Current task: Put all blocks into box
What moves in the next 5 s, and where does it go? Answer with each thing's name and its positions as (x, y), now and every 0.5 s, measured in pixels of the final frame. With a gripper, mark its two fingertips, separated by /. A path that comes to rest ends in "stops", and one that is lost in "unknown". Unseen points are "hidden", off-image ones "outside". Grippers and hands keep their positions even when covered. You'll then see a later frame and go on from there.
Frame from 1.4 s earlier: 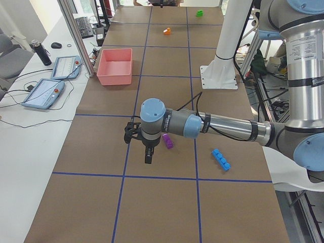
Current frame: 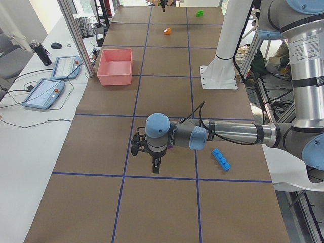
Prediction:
purple block: (168, 141) (168, 141) (168, 141) (168, 141) (168, 141) (168, 141) (163, 125) (157, 107) (149, 88) (137, 66) (123, 54)
robot's left gripper: (156, 169)/(158, 152) (158, 160)/(160, 142) (157, 146)/(163, 132) (159, 142)/(170, 133) (162, 143)/(174, 137) (164, 145)/(174, 139) (167, 143)/(171, 140) (163, 121)/(167, 118) (150, 89)/(153, 85) (138, 69)/(140, 66) (125, 58)/(127, 55)
robot's right gripper: (165, 13)/(165, 9) (166, 14)/(166, 10) (166, 16)/(165, 12) (167, 19)/(165, 15) (167, 21)/(166, 17) (165, 24)/(163, 20) (163, 29)/(162, 25) (164, 32)/(164, 28) (166, 34)/(167, 30) (167, 35)/(168, 31) (168, 35)/(168, 34)

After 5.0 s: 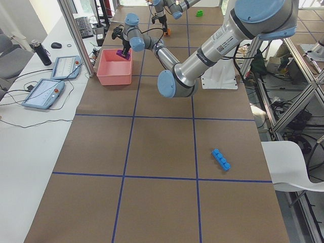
purple block: (123, 54) (121, 62) (119, 70) (117, 74) stops
orange block: (167, 31) hidden hidden hidden hidden (120, 66) stops
long blue block: (221, 159) (221, 159) (221, 159) (221, 159) (221, 159) (221, 159) (221, 159) (221, 159) (221, 159) (221, 159) (217, 151)
robot's left gripper: (125, 58)/(127, 55) (118, 61)/(120, 58) (118, 63)/(122, 55) (126, 75)/(130, 65) (141, 95)/(146, 85) (167, 121)/(173, 112) (187, 135)/(195, 127) (199, 148)/(208, 142) (208, 156)/(218, 150) (215, 158)/(224, 152) (218, 157)/(222, 155)
robot's right gripper: (168, 35)/(168, 34) (163, 37)/(163, 35) (145, 39)/(146, 38) (122, 44)/(125, 43) (113, 54)/(116, 53) (111, 54)/(120, 52) (115, 49)/(123, 46) (122, 44)/(129, 41) (128, 33)/(134, 30) (135, 29)/(140, 27) (135, 29)/(140, 26)

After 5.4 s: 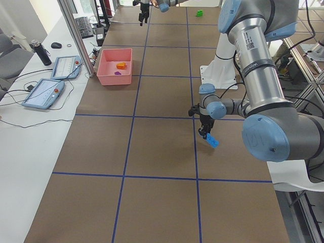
long blue block: (209, 138) (183, 107) (156, 76) (135, 59) (121, 53) (119, 58) (116, 64) (115, 68) (114, 69) stops
green block: (199, 13) (199, 13) (199, 13) (199, 13) (199, 13) (199, 14) (199, 14) (191, 15) (172, 18) (153, 25) (136, 38)
robot's left gripper: (204, 138)/(207, 135) (177, 107)/(180, 104) (154, 77)/(155, 74) (133, 60)/(134, 57) (117, 54)/(117, 51) (107, 58)/(108, 54) (106, 59)/(107, 51) (111, 59)/(113, 50) (119, 74)/(123, 66) (119, 103)/(127, 94) (124, 131)/(133, 119)
robot's right gripper: (142, 27)/(147, 24) (159, 22)/(161, 18) (180, 17)/(179, 12) (194, 14)/(192, 10) (203, 14)/(201, 11) (205, 15)/(202, 11) (202, 16)/(200, 13) (197, 17)/(197, 16) (173, 17)/(173, 17) (149, 27)/(150, 26) (129, 37)/(130, 36)

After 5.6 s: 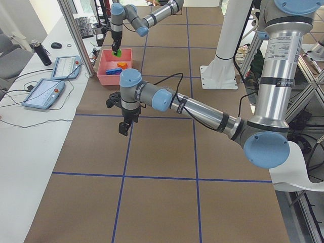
green block: (117, 53) (123, 62) (126, 67) stops
small blue block: hidden hidden hidden hidden hidden hidden hidden (115, 39) (115, 50) (115, 61) (115, 66)
robot's left gripper: (126, 135)/(135, 123) (126, 134)/(135, 122) (126, 134)/(136, 122) (126, 133)/(136, 121) (126, 132)/(136, 121) (126, 132)/(136, 120) (127, 132)/(137, 121) (128, 133)/(137, 121) (128, 133)/(137, 121) (131, 136)/(140, 123) (132, 139)/(140, 126)
robot's right gripper: (117, 55)/(118, 53) (113, 50)/(117, 45) (115, 42)/(121, 38) (122, 49)/(127, 44) (124, 52)/(128, 48) (123, 54)/(127, 50) (123, 53)/(125, 51) (117, 42)/(119, 41) (118, 51)/(120, 49) (117, 47)/(122, 43) (133, 26)/(136, 21)

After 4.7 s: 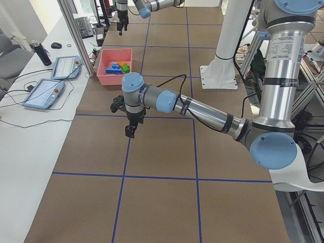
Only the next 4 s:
robot's left gripper: (132, 137)/(141, 124) (131, 143)/(140, 129) (130, 146)/(139, 131) (131, 146)/(139, 132) (135, 149)/(143, 135) (137, 149)/(144, 135) stops
robot's right gripper: (121, 37)/(126, 33) (141, 19)/(143, 14) (155, 8)/(155, 4) (158, 6)/(158, 2) stops

